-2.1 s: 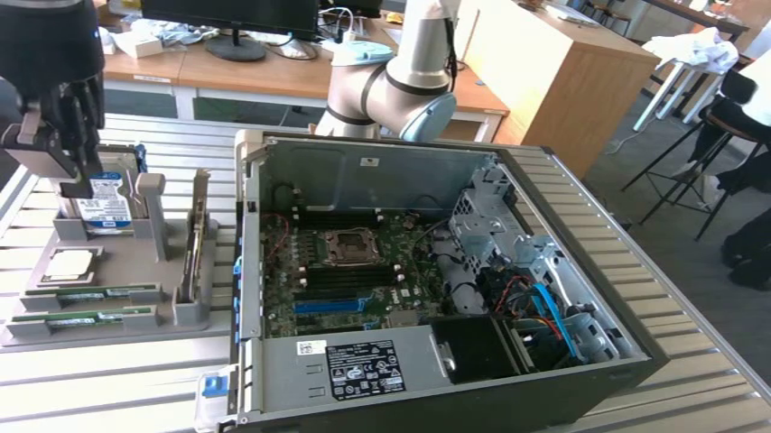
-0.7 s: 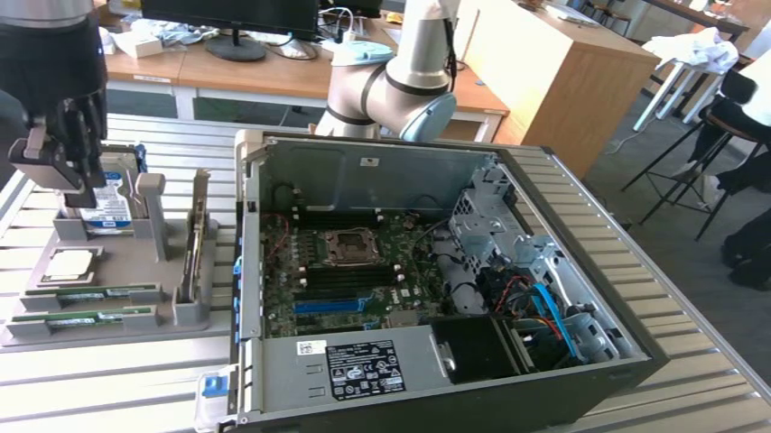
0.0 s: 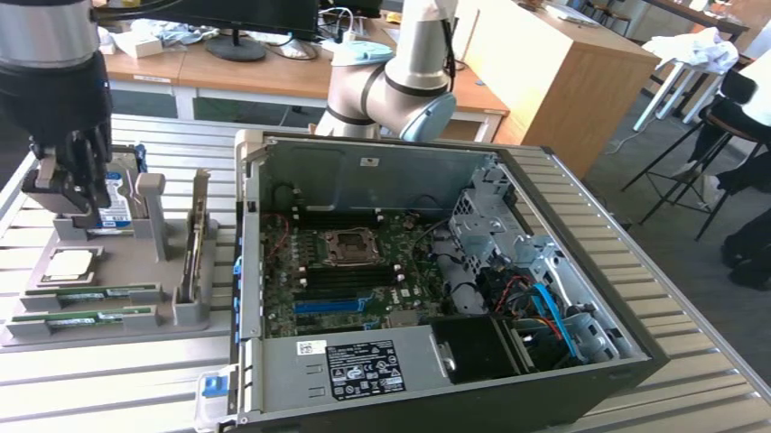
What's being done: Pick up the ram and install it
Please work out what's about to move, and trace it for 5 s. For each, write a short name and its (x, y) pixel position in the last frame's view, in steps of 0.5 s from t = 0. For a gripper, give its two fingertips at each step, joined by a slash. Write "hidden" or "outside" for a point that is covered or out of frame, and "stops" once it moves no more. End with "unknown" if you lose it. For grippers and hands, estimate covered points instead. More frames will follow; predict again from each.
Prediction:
gripper: (97, 203)/(89, 221) (100, 214)/(92, 232) (102, 219)/(94, 237) (103, 223)/(95, 241) (104, 227)/(96, 245) (105, 231)/(98, 250) (107, 236)/(99, 254) (108, 240)/(101, 259) (109, 243)/(102, 262) (108, 244)/(101, 262) (103, 245)/(96, 263)

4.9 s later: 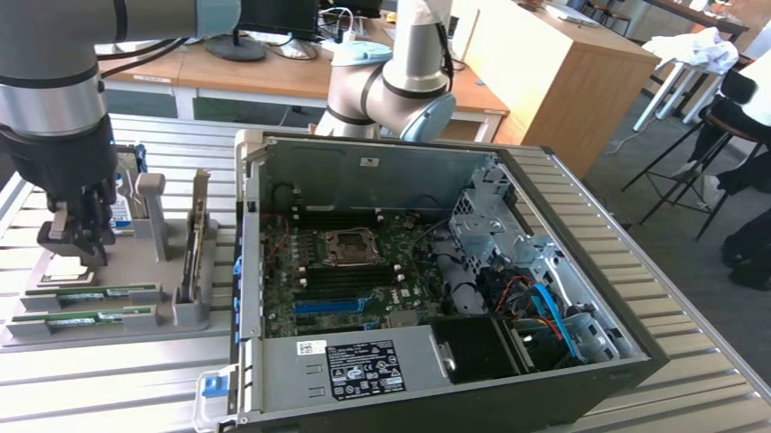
gripper: (104, 245)/(96, 263) (103, 245)/(95, 264) (100, 251)/(93, 270) (98, 258)/(90, 278) (97, 261)/(88, 282) (97, 263)/(89, 283) (98, 267)/(90, 288) (99, 272)/(91, 293) (100, 277)/(92, 297) (101, 281)/(94, 302) (102, 285)/(95, 305)

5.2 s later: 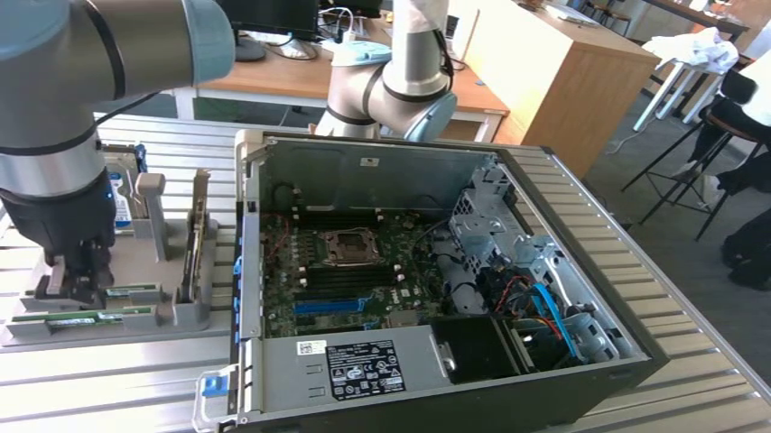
gripper: (102, 286)/(95, 307) (103, 290)/(96, 311) (104, 294)/(97, 314) (105, 297)/(98, 318) stops

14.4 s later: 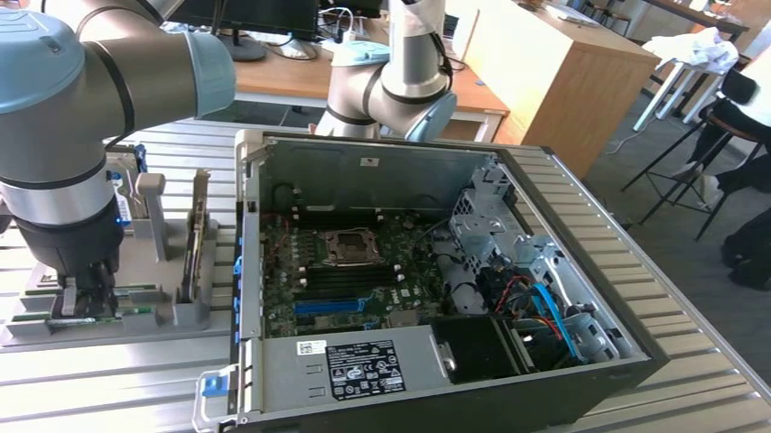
green RAM stick: (82, 318) (82, 318) (82, 318) (82, 318) (82, 318) (82, 317) (82, 316) (81, 314) (79, 310) (76, 306) (72, 300)
gripper: (106, 311)/(105, 314) (107, 312)/(106, 315) (107, 312)/(106, 315) (106, 313)/(106, 314) (106, 313)/(106, 314) (106, 313)/(105, 315) (105, 311)/(104, 312) (104, 308)/(103, 309) (102, 304)/(102, 305) (100, 298)/(100, 300) (98, 292)/(97, 293)

